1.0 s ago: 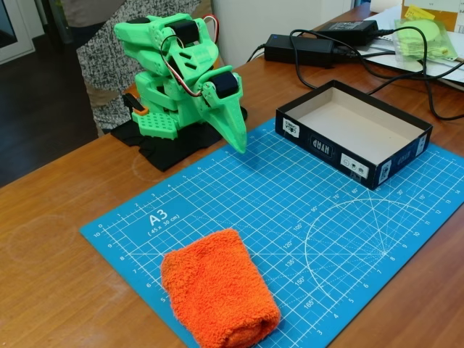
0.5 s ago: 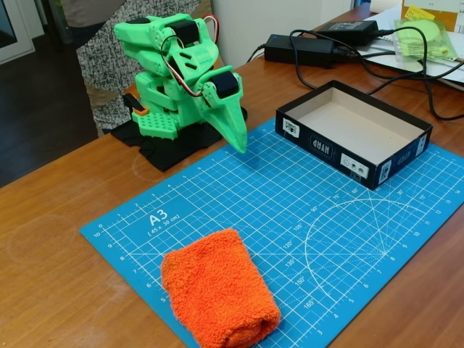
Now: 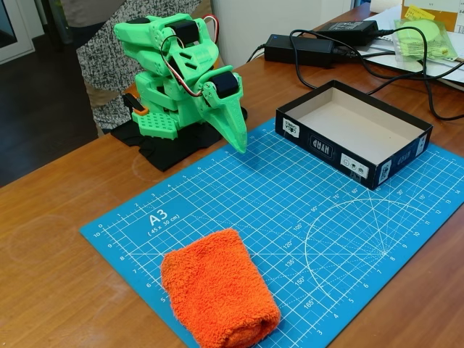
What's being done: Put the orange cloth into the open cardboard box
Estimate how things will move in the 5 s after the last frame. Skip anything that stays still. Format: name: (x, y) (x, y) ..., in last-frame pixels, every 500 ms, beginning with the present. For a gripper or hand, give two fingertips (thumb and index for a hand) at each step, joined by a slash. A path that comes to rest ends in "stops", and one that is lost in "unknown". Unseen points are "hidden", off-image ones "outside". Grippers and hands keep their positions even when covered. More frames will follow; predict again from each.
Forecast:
orange cloth: (220, 290) (220, 290) (220, 290) (220, 290) (220, 290) (220, 293) (220, 296) (226, 256) (299, 90) (354, 11) (377, 26)
gripper: (244, 151)/(244, 151) (242, 152)/(242, 152) (237, 136)/(241, 135) (206, 167)/(246, 165) (178, 245)/(233, 244) (214, 280)/(265, 277) (209, 290)/(250, 287) (210, 284)/(213, 284) (290, 31)/(293, 28) outside (400, 15)/(402, 14)

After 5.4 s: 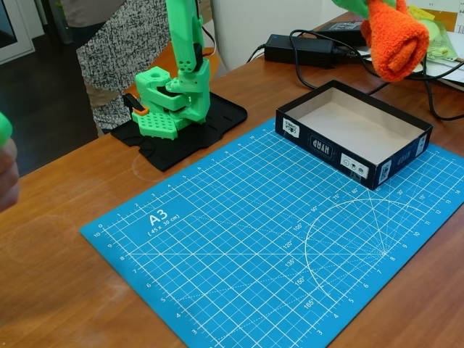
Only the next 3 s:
orange cloth: (394, 38) (394, 102) stops
operator's hand: (0, 149)/(4, 133) (0, 141)/(4, 98) outside outside (18, 199)/(88, 181) (14, 257)/(64, 254) outside
gripper: (391, 24)/(393, 23) (388, 26)/(421, 4) (377, 22)/(384, 16) (331, 93)/(333, 92) (375, 85)/(409, 67) (369, 112)/(370, 112) (328, 131)/(328, 131)

